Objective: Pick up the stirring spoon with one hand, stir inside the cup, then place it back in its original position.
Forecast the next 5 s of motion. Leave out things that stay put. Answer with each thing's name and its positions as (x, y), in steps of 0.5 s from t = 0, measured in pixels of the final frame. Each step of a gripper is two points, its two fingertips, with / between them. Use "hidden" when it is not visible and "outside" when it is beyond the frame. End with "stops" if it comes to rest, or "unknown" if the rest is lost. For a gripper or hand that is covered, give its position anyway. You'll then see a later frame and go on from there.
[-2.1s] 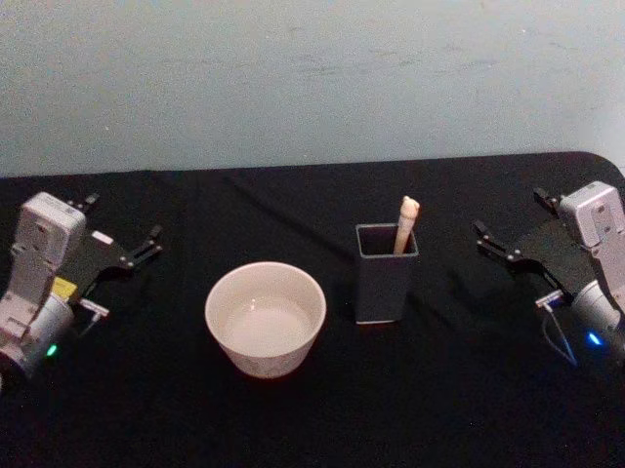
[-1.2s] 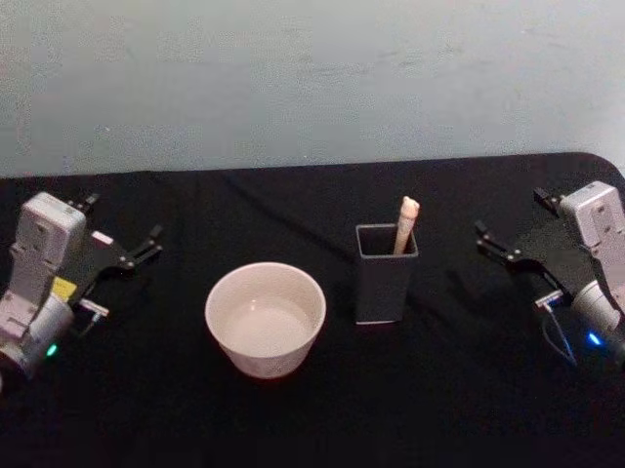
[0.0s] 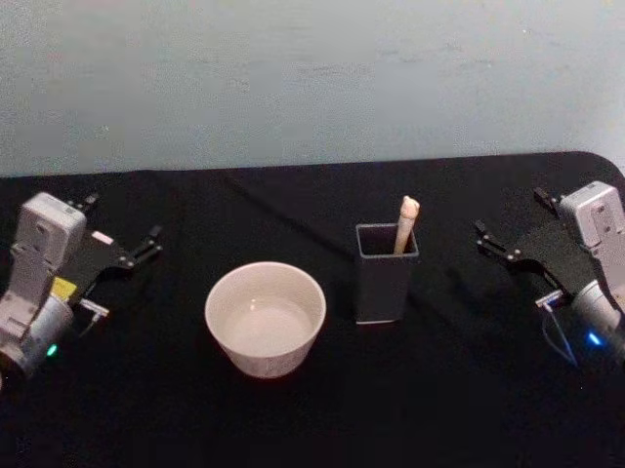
metal spoon with cream handle: (398, 253) (398, 253) (398, 253) (398, 253) (398, 253) (398, 253) (398, 253) (399, 252) (399, 239) (399, 217) (399, 195)
robot's right gripper: (483, 226)/(539, 195) (483, 226)/(539, 195) (480, 227)/(535, 196) (453, 238)/(502, 208) (410, 239)/(454, 208) (382, 222)/(426, 195) (381, 221)/(424, 193) (389, 214)/(415, 198) (398, 210)/(408, 204) (393, 206)/(402, 198) (400, 157)/(410, 149)

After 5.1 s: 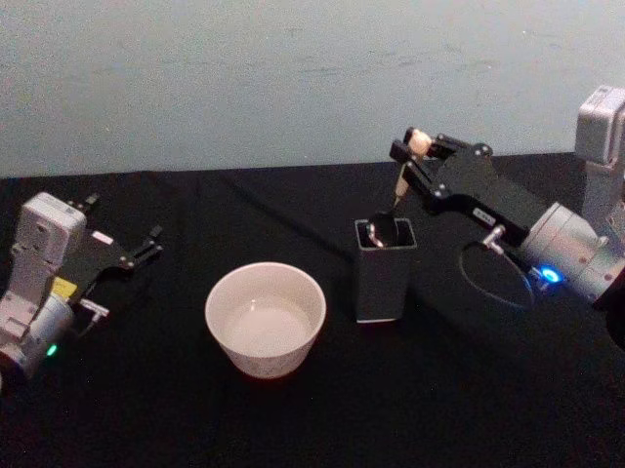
metal spoon with cream handle: (399, 191) (354, 211) (309, 232) (277, 255) (273, 272) (284, 271) (278, 299) (279, 285) (279, 272) (282, 274) (281, 296)
robot's right gripper: (399, 145)/(410, 137) (358, 131)/(368, 121) (291, 174)/(299, 162) (257, 223)/(264, 209) (248, 242)/(254, 229) (265, 239)/(272, 226) (257, 267)/(263, 253) (229, 252)/(236, 239) (246, 227)/(254, 215) (269, 237)/(277, 225) (260, 267)/(267, 254)

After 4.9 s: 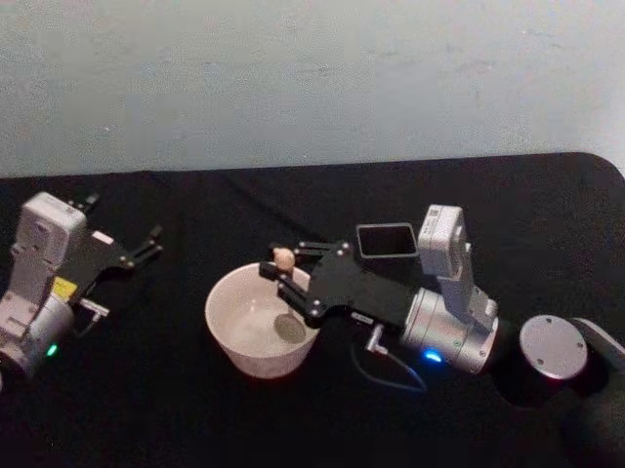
metal spoon with cream handle: (286, 296) (263, 292) (276, 264) (294, 269) (291, 271) (283, 270) (275, 269) (270, 279) (266, 291) (262, 304) (266, 281)
robot's right gripper: (266, 264)/(273, 251) (240, 258)/(248, 246) (254, 222)/(263, 212) (275, 227)/(284, 217) (272, 262)/(280, 251) (244, 267)/(252, 256) (253, 232)/(262, 222) (265, 231)/(274, 221) (282, 245)/(291, 235) (249, 275)/(258, 263) (235, 241)/(244, 230)

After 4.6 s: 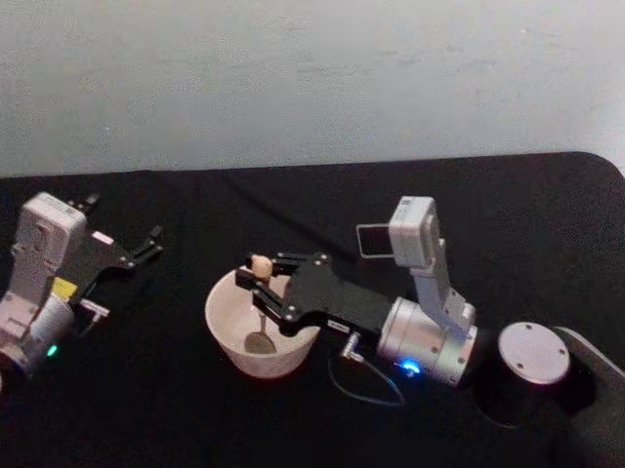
metal spoon with cream handle: (261, 306) (267, 275) (274, 261) (295, 237) (346, 187) (391, 174) (401, 198) (392, 226) (391, 240) (390, 251) (390, 254)
robot's right gripper: (243, 273)/(251, 262) (241, 232)/(250, 221) (260, 227)/(269, 217) (273, 205)/(283, 194) (338, 141)/(347, 129) (397, 129)/(407, 117) (396, 155)/(406, 145) (382, 185)/(392, 176) (381, 199)/(391, 192) (380, 212)/(390, 205) (381, 217)/(390, 210)

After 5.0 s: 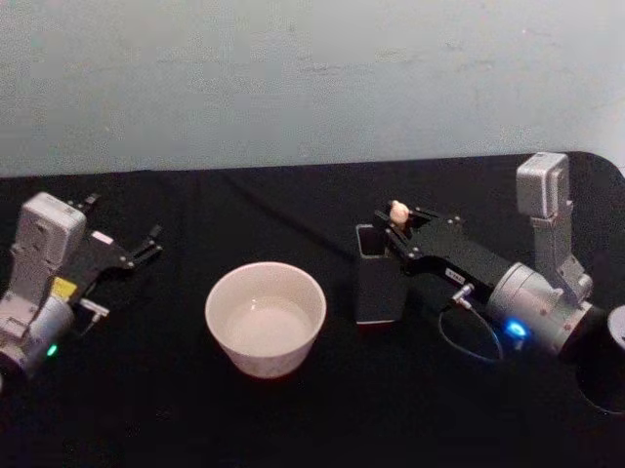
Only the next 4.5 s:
robot's right gripper: (381, 217)/(390, 210) (377, 217)/(392, 206) (365, 224)/(402, 199) (368, 205)/(414, 175) (452, 144)/(510, 129) (433, 221)/(486, 203) stops

